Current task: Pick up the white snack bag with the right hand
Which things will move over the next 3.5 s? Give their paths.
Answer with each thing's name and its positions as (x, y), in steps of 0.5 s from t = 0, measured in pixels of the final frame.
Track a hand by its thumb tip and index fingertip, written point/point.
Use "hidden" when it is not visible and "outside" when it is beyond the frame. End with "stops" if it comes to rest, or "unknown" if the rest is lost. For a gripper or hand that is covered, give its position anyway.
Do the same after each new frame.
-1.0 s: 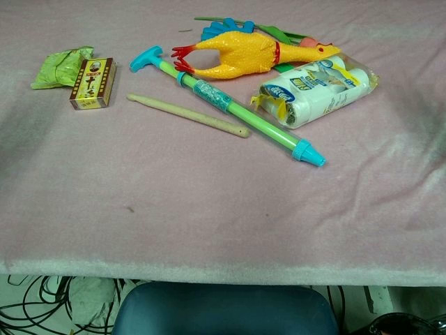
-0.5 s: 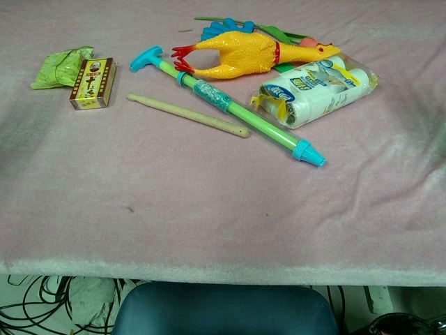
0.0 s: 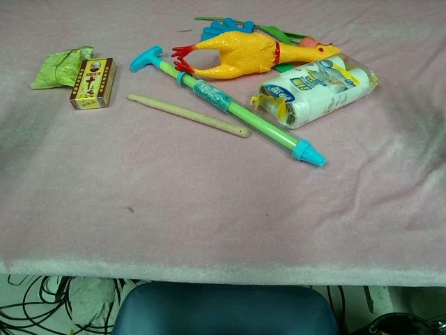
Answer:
white snack bag: (316, 91) (316, 91) (316, 91) (316, 91) (309, 91) (315, 81) (369, 26) hidden
five-fingered robot hand: outside (415, 125)/(381, 24) (349, 116)/(316, 31) (328, 115)/(293, 41) (305, 117)/(265, 57) (301, 101)/(273, 62) (349, 44)/(325, 10) outside

